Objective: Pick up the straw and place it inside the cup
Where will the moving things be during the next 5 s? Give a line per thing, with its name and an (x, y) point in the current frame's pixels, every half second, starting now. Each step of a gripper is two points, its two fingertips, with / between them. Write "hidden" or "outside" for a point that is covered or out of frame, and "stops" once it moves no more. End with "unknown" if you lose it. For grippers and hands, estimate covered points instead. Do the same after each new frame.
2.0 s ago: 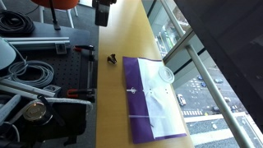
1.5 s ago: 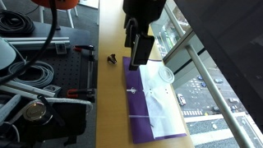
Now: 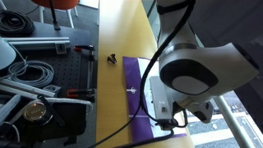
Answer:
clear plastic straw: (147, 117) (147, 117) (147, 117) (149, 111) (154, 109) (170, 100) (189, 80) (218, 65) (226, 54) (198, 64) (193, 63)
gripper: (157, 125)/(153, 104) (152, 123)/(149, 105) (152, 121)/(149, 106) (152, 114)/(151, 108) (153, 110)/(153, 109) (172, 103)/(172, 102) (189, 81)/(189, 81) (216, 68)/(216, 68) (228, 56)/(228, 56) (200, 64)/(200, 64) (189, 70)/(189, 70)

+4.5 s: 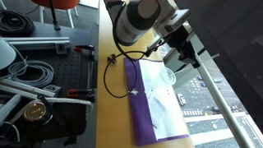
clear plastic straw: (196, 64) (193, 63) (192, 62) (191, 63) (191, 63) (190, 63) (189, 63) (183, 66) (172, 74) (164, 79) (164, 79)
gripper: (198, 65)/(198, 65) (189, 69)/(189, 69) (198, 58)/(198, 58) (197, 61)/(197, 61) (193, 65)/(193, 65) (192, 64)/(192, 64) (191, 64)/(191, 64) (191, 64)/(191, 64) (191, 67)/(191, 62) (192, 66)/(192, 57) (186, 61)/(183, 53)

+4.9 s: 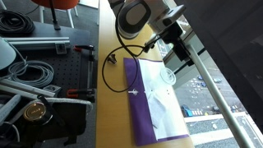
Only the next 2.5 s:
gripper: (192, 64)/(188, 55) (168, 56)/(163, 49) (140, 73)/(135, 62) (133, 77)/(124, 64) (143, 65)/(132, 51) (149, 61)/(136, 48)

